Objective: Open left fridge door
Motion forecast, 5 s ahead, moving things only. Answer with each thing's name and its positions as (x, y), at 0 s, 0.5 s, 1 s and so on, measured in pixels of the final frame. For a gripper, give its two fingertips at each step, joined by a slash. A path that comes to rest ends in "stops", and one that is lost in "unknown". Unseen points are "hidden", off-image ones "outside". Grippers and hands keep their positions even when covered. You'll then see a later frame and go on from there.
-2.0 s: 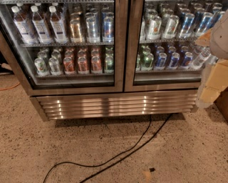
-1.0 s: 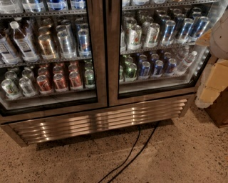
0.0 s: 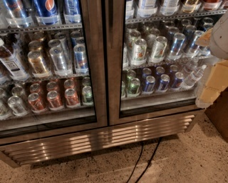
steel-framed glass fridge door: (53, 67) (59, 67) (65, 68) (69, 68) stops
robot gripper: (196, 43)/(200, 106) (196, 43)/(200, 106) (196, 43)/(200, 106) (191, 46)/(196, 108) (176, 58)/(183, 118) (167, 66)/(177, 127) (172, 64)/(182, 129) (148, 47)/(171, 130) (145, 45)/(171, 129) (137, 37)/(174, 125) (135, 25)/(182, 119)

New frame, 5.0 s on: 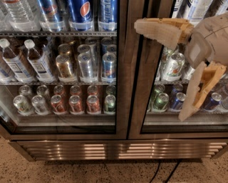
robot gripper: (135, 25)/(182, 119) (132, 33)/(175, 121) (124, 63)/(164, 130) (123, 69)/(160, 131) (123, 69)/(160, 130) (121, 70)/(158, 130) (121, 70)/(158, 129) (122, 41)/(172, 137) (122, 28)/(172, 137) (116, 38)/(161, 136) (111, 60)/(142, 135)

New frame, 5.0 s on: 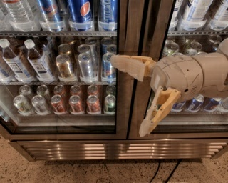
steel-framed glass fridge door: (69, 68) (69, 68) (69, 68) (69, 68) (69, 68) (69, 68) (69, 68) (69, 68) (69, 68) (72, 68) (79, 70)
robot gripper: (111, 60)/(142, 135) (128, 51)/(155, 118) (146, 43)/(169, 102) (142, 44)/(159, 97) (138, 45)/(148, 92) (134, 41)/(137, 83) (144, 42)/(141, 80) (144, 41)/(137, 78) (144, 40)/(133, 77) (136, 37)/(119, 76) (135, 40)/(121, 77)

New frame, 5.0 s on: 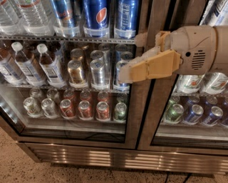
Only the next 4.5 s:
steel-framed glass fridge door: (79, 70) (79, 70) (79, 70) (79, 68) (78, 66) (75, 65) (72, 63) (70, 61) stops
robot gripper: (135, 40)/(121, 77) (135, 40)/(119, 73) (134, 40)/(115, 60) (134, 38)/(120, 52) (127, 40)/(121, 49) (120, 45)/(120, 50) (118, 47)/(118, 51) stops

